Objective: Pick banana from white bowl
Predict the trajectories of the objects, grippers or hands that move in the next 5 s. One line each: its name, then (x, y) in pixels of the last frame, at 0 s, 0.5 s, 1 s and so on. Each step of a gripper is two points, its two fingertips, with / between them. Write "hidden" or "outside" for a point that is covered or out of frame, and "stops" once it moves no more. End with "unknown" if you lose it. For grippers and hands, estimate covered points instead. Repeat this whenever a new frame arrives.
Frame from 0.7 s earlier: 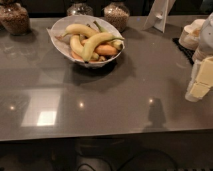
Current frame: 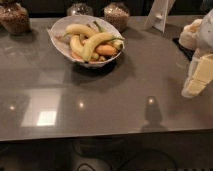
robot gripper with cream fingers: (186, 95)/(185, 28) (156, 77)/(150, 17) (142, 66)/(133, 10) (135, 59)/(125, 5) (129, 52)/(116, 0) (122, 45)/(103, 1) (112, 40)/(96, 10) (106, 42)/(91, 14) (101, 43)/(87, 18) (97, 45)/(85, 22) (98, 48)/(84, 26)

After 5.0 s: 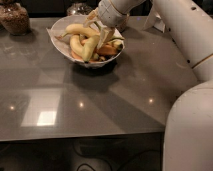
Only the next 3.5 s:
yellow-green banana: (97, 43) (97, 43) (97, 43) (97, 43) (97, 43) (95, 43) (96, 43) (103, 38)
robot gripper with cream fingers: (98, 48)/(84, 26) (98, 48)/(86, 29) (98, 49)/(88, 31) (97, 49)/(88, 34) (97, 49)/(89, 36) (94, 48)/(87, 36) (95, 48)/(89, 37) (103, 42)/(96, 31)

